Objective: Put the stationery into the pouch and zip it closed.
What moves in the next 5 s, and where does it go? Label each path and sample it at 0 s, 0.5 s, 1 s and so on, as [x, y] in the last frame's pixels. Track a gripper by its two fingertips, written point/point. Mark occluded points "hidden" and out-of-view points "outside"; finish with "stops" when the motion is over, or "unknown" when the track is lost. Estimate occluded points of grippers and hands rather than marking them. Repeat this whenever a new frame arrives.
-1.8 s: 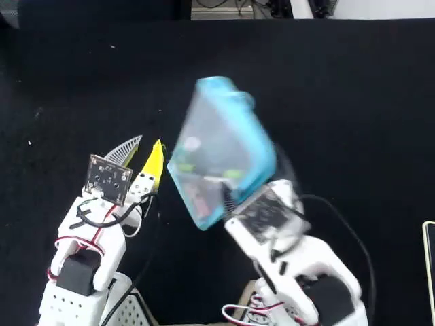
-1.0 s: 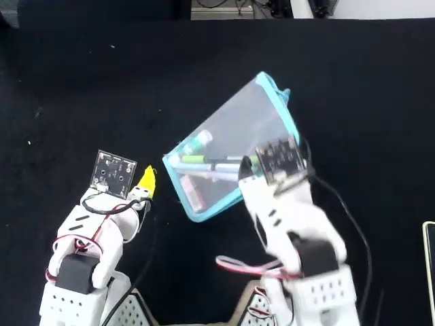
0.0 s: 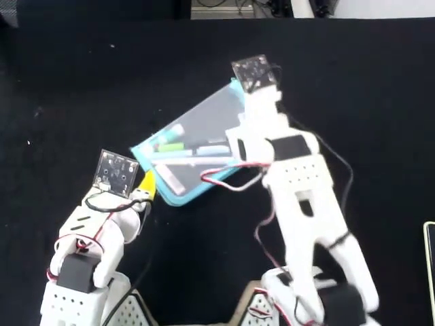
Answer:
left gripper: [133, 167]/[151, 170] [124, 175]/[137, 178] [90, 199]/[99, 200] [90, 205]/[99, 205] stops
right gripper: [246, 113]/[271, 105] [254, 145]/[273, 139] [262, 189]/[276, 185] [263, 204]/[275, 201] [279, 211]/[289, 209] [292, 211]/[301, 211] stops

